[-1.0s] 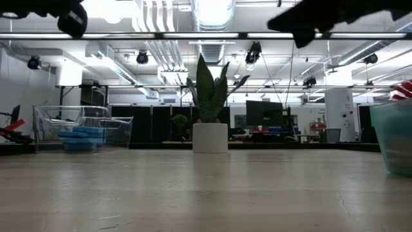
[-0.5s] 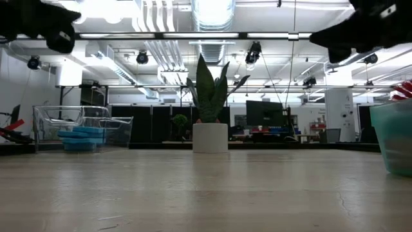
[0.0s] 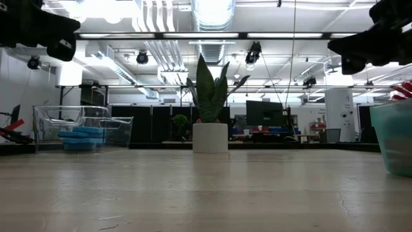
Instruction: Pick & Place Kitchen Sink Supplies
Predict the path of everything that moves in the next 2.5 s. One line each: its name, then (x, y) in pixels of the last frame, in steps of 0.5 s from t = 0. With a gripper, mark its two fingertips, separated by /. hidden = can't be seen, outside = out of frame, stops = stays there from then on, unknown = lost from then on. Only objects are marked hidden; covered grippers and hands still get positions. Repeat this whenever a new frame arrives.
robot's left gripper: (77, 26)/(77, 26) (82, 77)/(82, 77) (82, 81)/(82, 81) stops

